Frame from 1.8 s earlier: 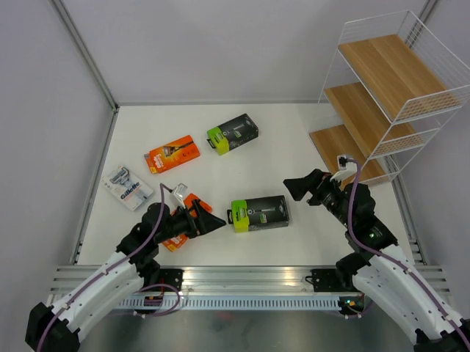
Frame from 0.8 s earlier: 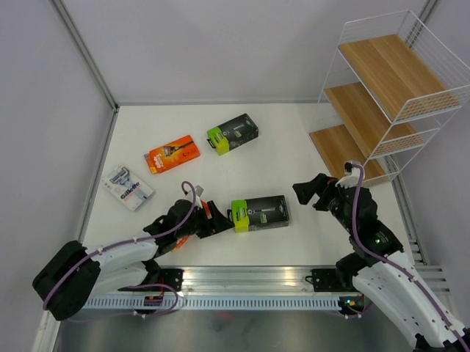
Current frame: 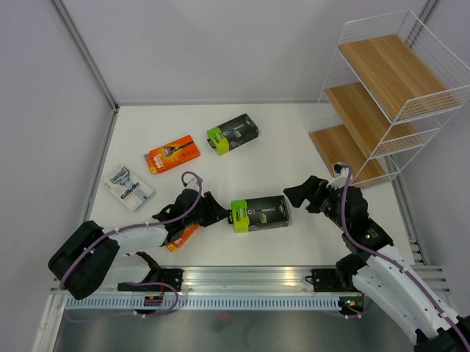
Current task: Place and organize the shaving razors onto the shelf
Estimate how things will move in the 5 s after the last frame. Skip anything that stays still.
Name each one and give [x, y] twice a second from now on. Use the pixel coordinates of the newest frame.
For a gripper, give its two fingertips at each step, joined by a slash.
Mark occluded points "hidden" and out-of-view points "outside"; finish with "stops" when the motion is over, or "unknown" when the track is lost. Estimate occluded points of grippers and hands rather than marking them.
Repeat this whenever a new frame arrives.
black and green razor box: [259, 213] [263, 213] [266, 212] [268, 210] [273, 211] [281, 203] [296, 183] [313, 175] [317, 168] [318, 165] [321, 170]
robot's left gripper: [223, 215]/[229, 212] [233, 213]/[236, 212] [240, 212]/[240, 212] [240, 206]/[240, 206] [248, 210]/[248, 210] [254, 204]/[254, 204] [274, 185]/[274, 185] [291, 177]/[291, 177] [293, 171]/[293, 171] [296, 170]/[296, 170] [297, 174]/[297, 174]
robot's right gripper: [285, 190]/[303, 193] [285, 191]/[302, 195] [287, 194]/[304, 199] [290, 203]/[307, 211] [284, 204]/[302, 213] [285, 184]/[304, 192] [296, 153]/[318, 161] [313, 156]/[338, 162] [315, 149]/[339, 152] stops

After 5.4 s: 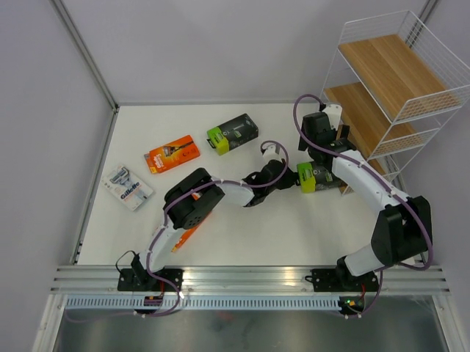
black and green razor box: [325, 175] [333, 176] [343, 176] [355, 176] [363, 172] stops
robot's left gripper: [298, 176]/[298, 176] [307, 175]/[307, 175] [318, 179]/[318, 179] [333, 176]/[333, 176] [339, 174]/[339, 174] [341, 175]/[341, 175] [326, 181]/[337, 176] [281, 173]/[292, 167] [206, 151]/[217, 140] [199, 151]/[204, 143] [202, 147]/[206, 142]
robot's right gripper: [311, 143]/[336, 148] [300, 141]/[325, 145] [317, 144]/[344, 151] [308, 151]/[333, 157] [306, 154]/[330, 159] [305, 155]/[329, 160] [303, 156]/[328, 160] [299, 154]/[324, 158] [282, 149]/[303, 152] stops

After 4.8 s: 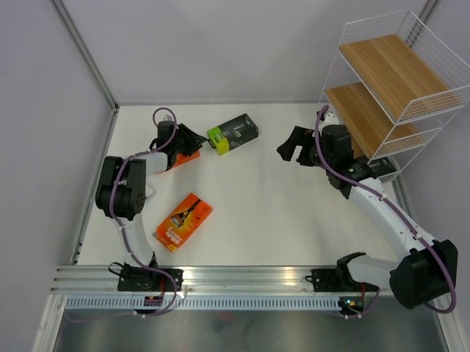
black and green razor box: [233, 134] [233, 134] [236, 133] [239, 132] [237, 145] [248, 179] [254, 193] [258, 189] [260, 189] [273, 178] [294, 164]
robot's left gripper: [202, 145]/[206, 139] [204, 148]/[208, 143] [209, 142]/[211, 139] [215, 139]/[215, 139] [220, 158]/[220, 158] [232, 198]/[232, 198] [223, 199]/[223, 199] [229, 188]/[230, 188] [232, 188]/[232, 188] [247, 183]/[247, 183] [270, 162]/[270, 162]
robot's right gripper: [279, 149]/[300, 153] [280, 149]/[301, 153] [281, 150]/[303, 155] [282, 150]/[304, 155] [279, 162]/[299, 168] [280, 166]/[300, 171] [273, 175]/[293, 179] [271, 183]/[290, 188] [269, 183]/[287, 189] [281, 168]/[296, 172] [299, 147]/[316, 149]

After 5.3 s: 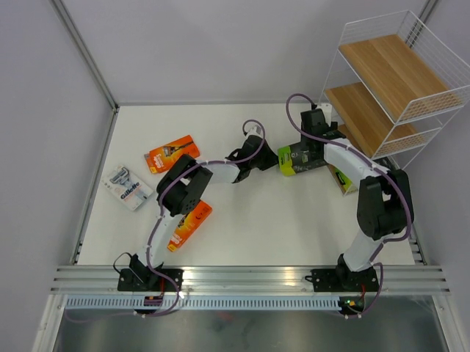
black and green razor box: [305, 156] [314, 160] [318, 161] [317, 159] [313, 150] [323, 144] [338, 142] [345, 141] stops
robot's left gripper: [282, 160]/[282, 160] [290, 157]/[290, 157] [290, 157]/[290, 157] [289, 155]/[289, 155] [287, 154]/[287, 154] [295, 154]/[295, 154] [314, 148]/[314, 148] [323, 146]/[323, 146] [328, 152]/[328, 152] [294, 153]/[307, 142] [216, 161]/[228, 147]
robot's right gripper: [310, 146]/[328, 147] [302, 149]/[325, 147] [301, 149]/[325, 150] [307, 172]/[330, 178] [309, 161]/[331, 168] [307, 139]/[330, 147] [305, 137]/[327, 143] [300, 141]/[322, 146] [300, 142]/[322, 148] [298, 130]/[319, 134] [280, 124]/[298, 127]

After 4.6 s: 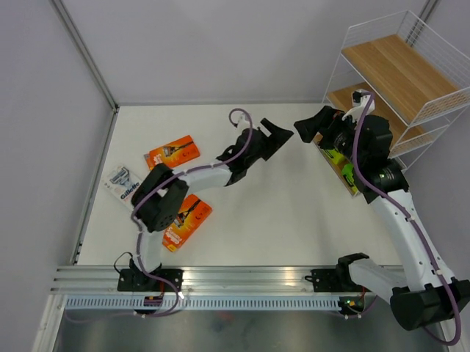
orange razor pack: [173, 154] [173, 154] [173, 154] [173, 154] [173, 154] [175, 153] [182, 146] [205, 152] [222, 162] [229, 168] [233, 174]
robot's left gripper: [280, 145]/[292, 133] [188, 155]/[199, 139] [144, 177]/[149, 162] [144, 171]/[146, 161] [147, 165]/[148, 160] [151, 158]/[152, 155] [159, 151]/[159, 151] [178, 150]/[178, 150] [200, 159]/[200, 159] [205, 163]/[205, 163] [208, 171]/[208, 171]
robot's right gripper: [297, 123]/[318, 127] [260, 134]/[279, 136] [232, 145]/[251, 148] [229, 143]/[248, 145] [232, 144]/[251, 146] [235, 140]/[255, 141] [237, 138]/[258, 140] [237, 160]/[254, 170] [232, 166]/[242, 181] [234, 168]/[244, 184] [235, 172]/[245, 188]

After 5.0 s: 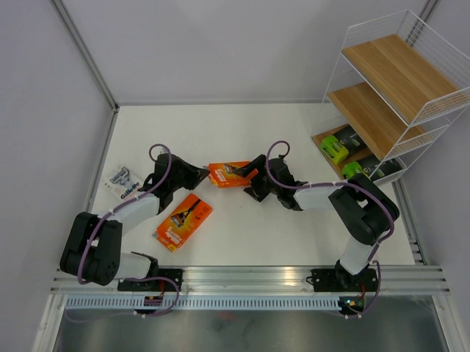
orange razor pack: [233, 174] [234, 173] [241, 164] [262, 144] [299, 128] [323, 128] [322, 101] [319, 96] [333, 103] [341, 95] [343, 96]
robot's left gripper: [208, 171]/[208, 171] [209, 172]/[209, 172] [217, 178]/[217, 178] [238, 163]/[238, 163] [275, 133]/[275, 133] [303, 119]/[303, 119] [314, 92]/[314, 92] [323, 83]/[323, 83] [333, 92]/[333, 92] [338, 83]/[338, 83] [341, 85]/[341, 85]
robot's right gripper: [235, 172]/[245, 188] [239, 171]/[249, 185] [245, 165]/[251, 173] [266, 146]/[272, 151] [304, 133]/[313, 142] [339, 113]/[349, 124] [341, 108]/[355, 120] [350, 134]/[366, 145] [359, 142]/[375, 154] [364, 145]/[380, 158] [363, 147]/[379, 159]

